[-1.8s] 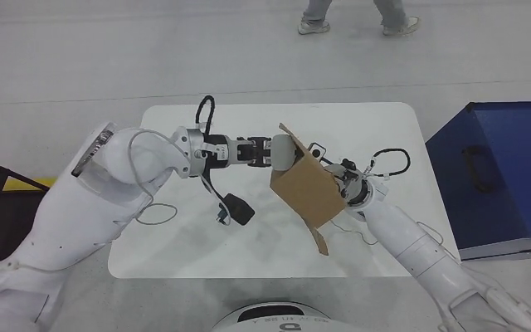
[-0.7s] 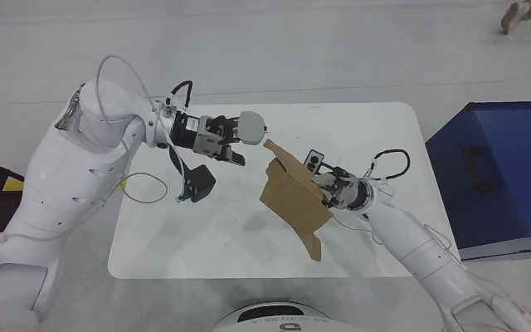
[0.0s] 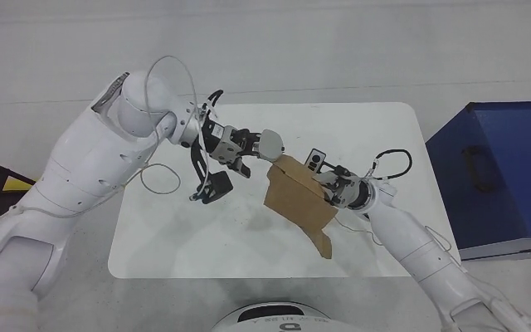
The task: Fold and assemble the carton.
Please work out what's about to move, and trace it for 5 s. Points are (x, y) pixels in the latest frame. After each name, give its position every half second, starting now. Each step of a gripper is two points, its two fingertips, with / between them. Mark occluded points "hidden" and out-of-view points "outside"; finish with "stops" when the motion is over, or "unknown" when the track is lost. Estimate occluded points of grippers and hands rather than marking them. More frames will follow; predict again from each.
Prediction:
brown cardboard carton: (300, 198) (306, 198) (309, 194) (309, 193) (308, 194) (306, 194) (302, 195) (300, 196) (300, 196) (302, 190) (307, 182)
robot's left gripper: (284, 151)/(248, 175) (284, 151)/(254, 187) (284, 156)/(252, 195) (282, 167)/(252, 206) (285, 167)/(254, 207) (294, 178)/(259, 213) (285, 167)/(255, 205) stops
robot's right gripper: (313, 178)/(313, 179) (315, 177)/(315, 178) (320, 172)/(319, 173) (322, 168)/(321, 169) (321, 168)/(320, 169) (317, 172)/(316, 173) (313, 175)/(312, 176) (313, 175)/(312, 176) (313, 175)/(312, 176) (317, 160)/(316, 161) (318, 159)/(318, 159)

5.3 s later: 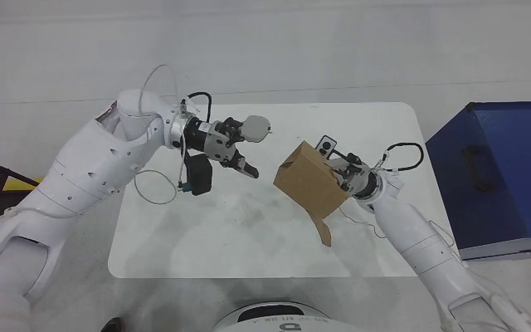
brown cardboard carton: (312, 183) (312, 181) (313, 180) (313, 179) (320, 174) (318, 172) (318, 171) (320, 170) (318, 175) (309, 187) (307, 193)
robot's left gripper: (271, 130)/(256, 177) (267, 110)/(255, 163) (281, 134)/(259, 178) (291, 158)/(262, 187) (287, 159)/(259, 187) (304, 171)/(271, 199) (299, 165)/(269, 195) (288, 173)/(262, 200) (275, 138)/(266, 192) (298, 130)/(283, 192) (307, 147)/(284, 206)
robot's right gripper: (325, 163)/(325, 164) (337, 157)/(336, 158) (331, 162)/(330, 162) (330, 165)/(329, 166) (338, 159)/(338, 160) (337, 161)/(336, 161) (340, 161)/(340, 162) (345, 158)/(344, 159) (340, 158)/(340, 159) (323, 177)/(323, 177) (318, 182)/(318, 183)

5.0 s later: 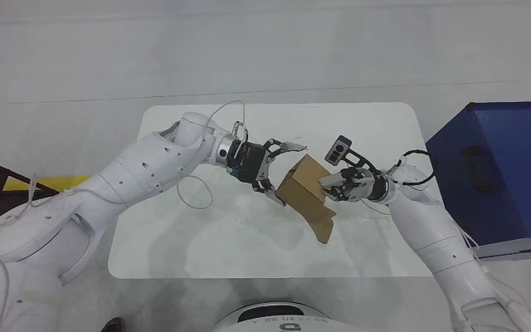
brown cardboard carton: (307, 193) (307, 194) (310, 195) (312, 196) (314, 195) (316, 190) (316, 188) (317, 188) (323, 189) stops
robot's left gripper: (307, 147)/(284, 206) (309, 152)/(284, 210) (308, 158)/(283, 215) (309, 170)/(289, 214) (288, 150)/(268, 207) (274, 157)/(255, 212) (277, 149)/(257, 203) (295, 150)/(270, 202) (304, 169)/(272, 213) (310, 175)/(277, 217) (313, 174)/(279, 217)
robot's right gripper: (318, 182)/(318, 183) (315, 183)/(315, 183) (314, 188)/(314, 189) (316, 190)/(316, 190) (330, 180)/(330, 180) (330, 174)/(329, 174) stops

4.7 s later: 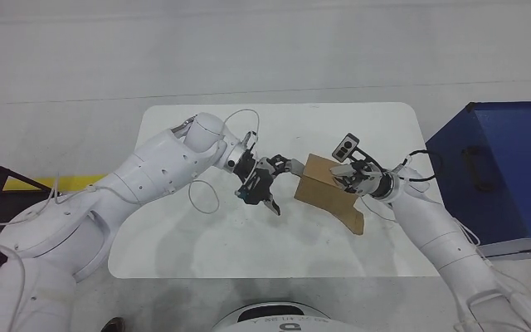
brown cardboard carton: (328, 188) (322, 190) (319, 190) (319, 189) (316, 185) (312, 186) (318, 184) (318, 186) (319, 188) (322, 188) (325, 187)
robot's left gripper: (311, 171)/(278, 214) (310, 169)/(278, 213) (264, 123)/(259, 186) (263, 102)/(256, 165) (290, 106)/(282, 164) (293, 110)/(284, 171) (259, 89)/(266, 152) (282, 93)/(280, 158) (305, 108)/(294, 169) (319, 110)/(305, 170) (325, 109)/(312, 169)

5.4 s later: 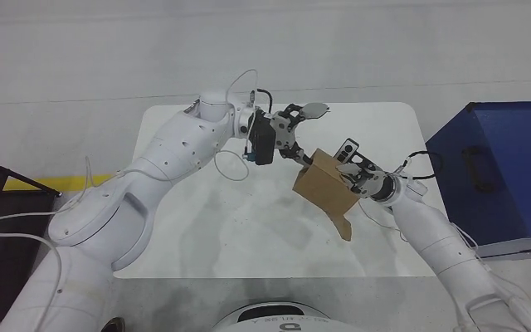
robot's left gripper: (329, 110)/(315, 169) (333, 115)/(316, 172) (315, 102)/(305, 160) (304, 111)/(297, 168) (305, 105)/(300, 166) (288, 91)/(289, 152) (325, 113)/(311, 171) (333, 114)/(318, 172) (301, 94)/(298, 153) (315, 116)/(306, 174) (319, 114)/(308, 171)
robot's right gripper: (336, 168)/(336, 168) (337, 167)/(337, 168) (343, 164)/(343, 165) (345, 163)/(345, 164) (340, 165)/(339, 165) (335, 174)/(334, 175) (334, 174)/(333, 174) (332, 177)/(331, 177) (337, 175)/(337, 176) (332, 176)/(332, 177) (335, 179)/(334, 179)

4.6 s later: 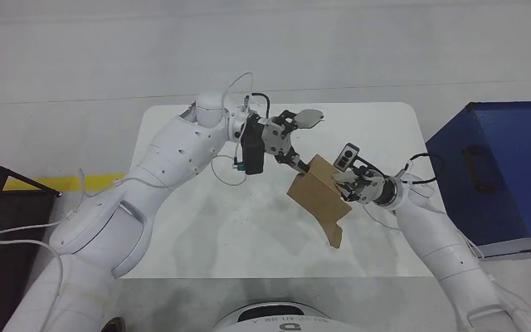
brown cardboard carton: (319, 193) (321, 195) (321, 198) (321, 199) (320, 195) (322, 194) (322, 193) (325, 191) (334, 200) (335, 205) (332, 208)
robot's left gripper: (323, 118)/(310, 175) (315, 111)/(306, 169) (330, 120)/(313, 172) (339, 130)/(317, 179) (347, 126)/(324, 176) (335, 110)/(321, 169) (297, 99)/(295, 160) (253, 76)/(267, 138) (235, 70)/(255, 131) stops
robot's right gripper: (332, 177)/(331, 178) (334, 179)/(334, 179) (333, 182)/(333, 183) (335, 184)/(335, 185) (336, 186)/(335, 186) (340, 183)/(339, 184) (343, 179)/(343, 180) (321, 176)/(321, 177) (320, 180)/(320, 181) (323, 196)/(323, 196) (332, 205)/(332, 205)

